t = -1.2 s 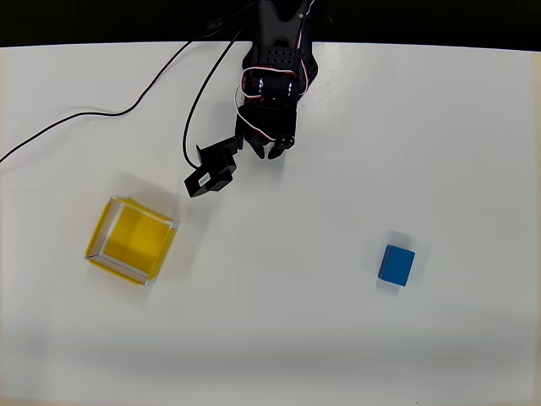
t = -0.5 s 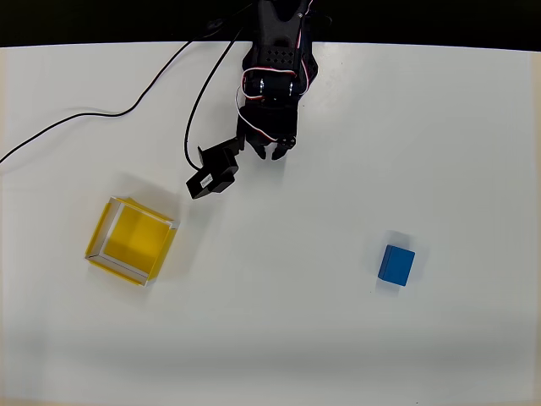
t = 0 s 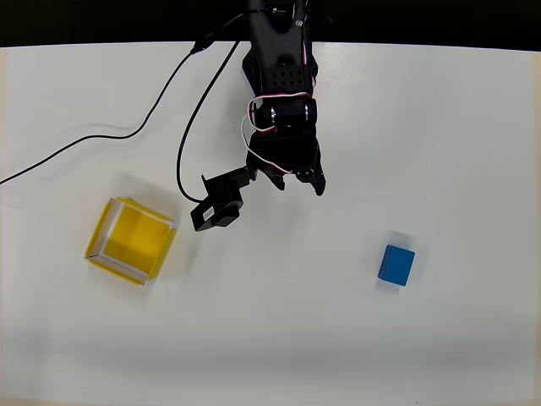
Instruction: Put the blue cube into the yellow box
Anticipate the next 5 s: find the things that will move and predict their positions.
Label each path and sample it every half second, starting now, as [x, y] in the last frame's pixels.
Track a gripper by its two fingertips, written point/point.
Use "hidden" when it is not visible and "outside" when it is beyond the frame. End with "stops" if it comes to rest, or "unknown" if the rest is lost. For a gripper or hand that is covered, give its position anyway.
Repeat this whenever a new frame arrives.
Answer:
blue cube: [396, 265] [396, 265] [396, 265] [396, 265] [392, 266] [381, 267] [322, 275] [199, 254] [141, 244] [103, 238] [113, 242]
gripper: [284, 191]/[313, 196] [313, 246]/[354, 258] [361, 258]/[400, 268] [382, 258]/[419, 268] [377, 260]/[409, 269] [372, 261]/[393, 265] [319, 274]/[342, 281] [188, 247]/[208, 261] [105, 240]/[123, 258] [95, 233]/[111, 249] [107, 236]/[121, 252]

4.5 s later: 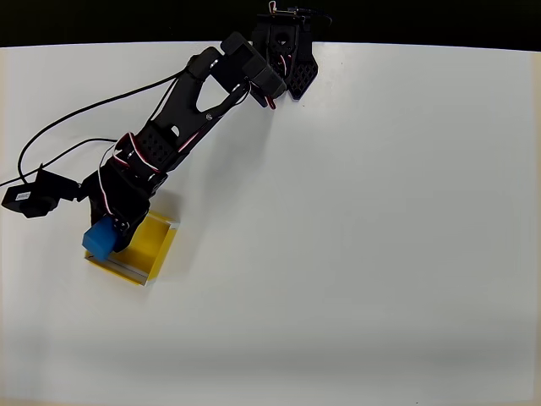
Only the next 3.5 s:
blue cube: [103, 238] [113, 242] [122, 247] stops
gripper: [95, 233]/[111, 249] [107, 236]/[121, 252] [117, 236]/[138, 258] [107, 238]/[135, 259] [183, 213]/[202, 221] [232, 192]/[232, 193] [255, 161]/[255, 161] [259, 156]/[259, 156]

